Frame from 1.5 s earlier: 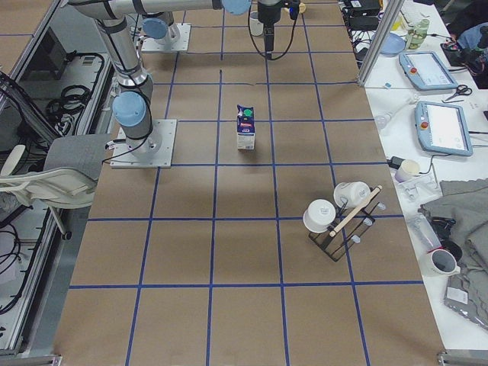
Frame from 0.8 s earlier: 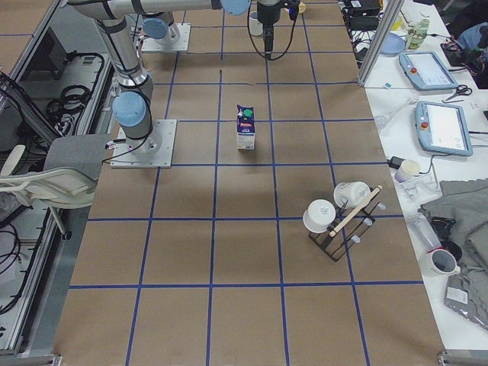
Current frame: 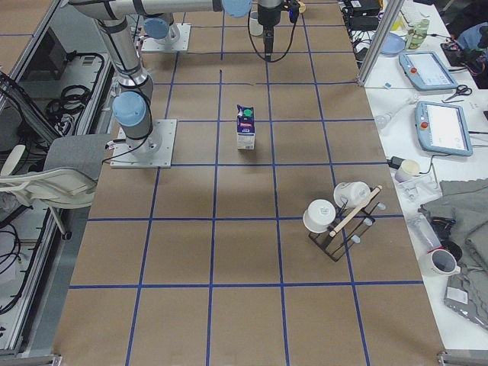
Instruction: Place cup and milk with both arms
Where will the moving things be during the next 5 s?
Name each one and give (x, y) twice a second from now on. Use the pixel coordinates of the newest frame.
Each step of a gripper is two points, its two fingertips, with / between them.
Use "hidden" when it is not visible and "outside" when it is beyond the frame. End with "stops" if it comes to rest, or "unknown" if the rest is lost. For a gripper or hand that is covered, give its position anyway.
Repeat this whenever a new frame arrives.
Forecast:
white cup: (256, 24) (256, 24) (256, 24) (256, 24) (256, 24) (257, 24) (258, 24) (267, 36) (275, 48) (277, 61) (276, 73)
robot's left gripper: outside outside outside outside/(262, 1) (260, 7)/(259, 14) (258, 16)/(258, 20) (260, 19)/(260, 20) (267, 26)/(267, 26) (275, 40)/(275, 40) (279, 57)/(279, 57) (276, 65)/(276, 66)
robot's right gripper: (267, 46)/(268, 61) (267, 46)/(267, 60) (266, 52)/(266, 66) (263, 64)/(262, 78) (266, 52)/(264, 67) (265, 48)/(264, 63) (265, 48)/(264, 62) (266, 48)/(266, 62) (266, 48)/(266, 63) stops

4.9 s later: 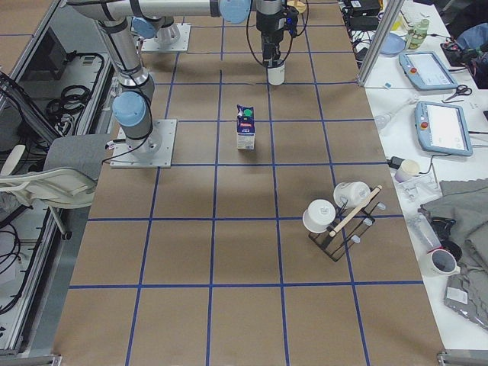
blue and white milk carton: (246, 127) (246, 127) (246, 127) (246, 127) (246, 127) (248, 127) (251, 127) (262, 117) (275, 99) (284, 84) (280, 83)
robot's left gripper: (276, 65)/(276, 65) (274, 66)/(275, 67) (280, 43)/(282, 51) outside/(282, 4) outside outside stops
robot's right gripper: (265, 51)/(266, 66) (265, 69)/(266, 85) (256, 87)/(256, 104) (247, 103)/(248, 119) (243, 108)/(244, 125) (242, 113)/(242, 125) (246, 114)/(246, 122) (263, 104)/(263, 112) (285, 85)/(286, 92) (280, 68)/(280, 75) (276, 67)/(276, 74)

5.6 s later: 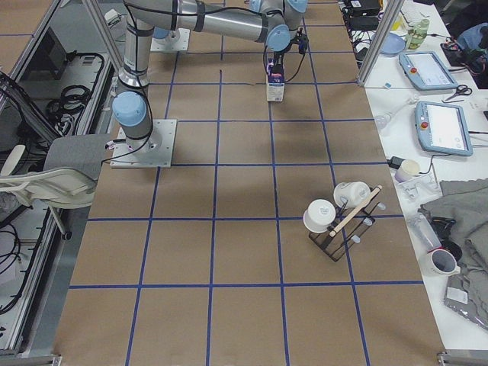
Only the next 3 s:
robot's right gripper: (274, 68)/(274, 74) (275, 66)/(274, 76) (282, 47)/(282, 61) (274, 35)/(275, 49) (268, 31)/(270, 46) (273, 32)/(274, 47) (271, 36)/(271, 51)

